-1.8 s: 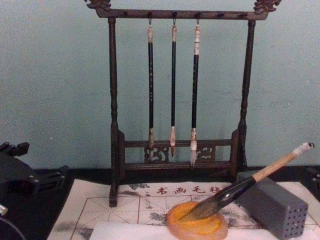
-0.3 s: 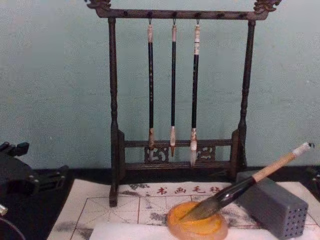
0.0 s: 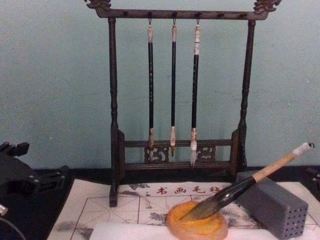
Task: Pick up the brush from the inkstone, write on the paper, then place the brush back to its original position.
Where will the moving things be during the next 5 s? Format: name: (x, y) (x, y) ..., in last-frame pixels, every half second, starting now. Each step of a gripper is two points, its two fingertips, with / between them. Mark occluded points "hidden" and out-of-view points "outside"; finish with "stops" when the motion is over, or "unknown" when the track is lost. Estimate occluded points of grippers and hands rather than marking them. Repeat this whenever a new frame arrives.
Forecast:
right gripper: (315, 186)/(309, 173) (315, 186)/(309, 173) (315, 186)/(309, 173) (310, 182)/(315, 174) (303, 174)/(319, 174) (292, 151)/(319, 167) (284, 147)/(313, 167) (278, 144)/(308, 166) (273, 143)/(304, 166) (268, 142)/(300, 165) (266, 141)/(298, 165)

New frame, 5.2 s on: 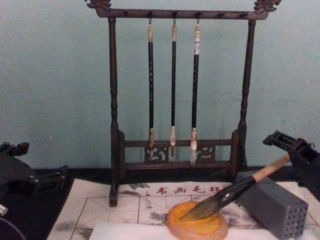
large calligraphy brush with wooden handle: (246, 184) (246, 184) (246, 182) (246, 180) (246, 172) (246, 159) (246, 149) (248, 146) (252, 145) (256, 142) (257, 134)
right gripper: (266, 141)/(298, 165) (267, 145)/(294, 163) (273, 152)/(285, 160) (274, 152)/(283, 158) (272, 139)/(281, 147) (269, 121)/(278, 127) (266, 108)/(275, 114) (263, 103)/(271, 108) (265, 103)/(272, 108) (267, 99)/(275, 103) (269, 91)/(277, 95)

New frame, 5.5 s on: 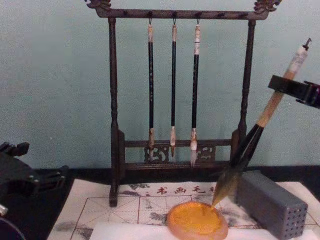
large calligraphy brush with wooden handle: (259, 127) (249, 137) (237, 151) (225, 166) (224, 175) (239, 172) (250, 167) (251, 125) (258, 122) (249, 152) (245, 163)
right gripper: (270, 82)/(278, 86) (261, 90)/(269, 94) (247, 103)/(255, 107) (232, 118)/(241, 121) (230, 127)/(239, 130) (245, 124)/(253, 127) (256, 119)/(264, 122) (264, 79)/(272, 83) (278, 83)/(286, 89) (272, 114)/(281, 121) (269, 128)/(278, 135)

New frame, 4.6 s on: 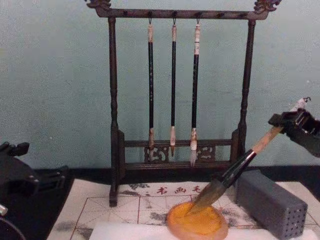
large calligraphy brush with wooden handle: (247, 158) (245, 164) (245, 173) (245, 174) (245, 176) (246, 179) (247, 181) (248, 184) stops
right gripper: (270, 121)/(279, 127) (269, 130)/(278, 137) (268, 138)/(278, 145) (267, 137)/(280, 148) (265, 135)/(282, 150) (263, 133)/(284, 153) (261, 128)/(288, 157) (262, 129)/(292, 160) (265, 135)/(296, 162) (270, 140)/(301, 164) (275, 146)/(307, 166)

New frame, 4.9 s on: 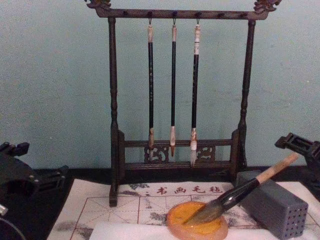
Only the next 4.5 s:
right gripper: (277, 143)/(308, 165) (267, 157)/(303, 168) (262, 176)/(302, 175) (265, 187)/(305, 179) stops

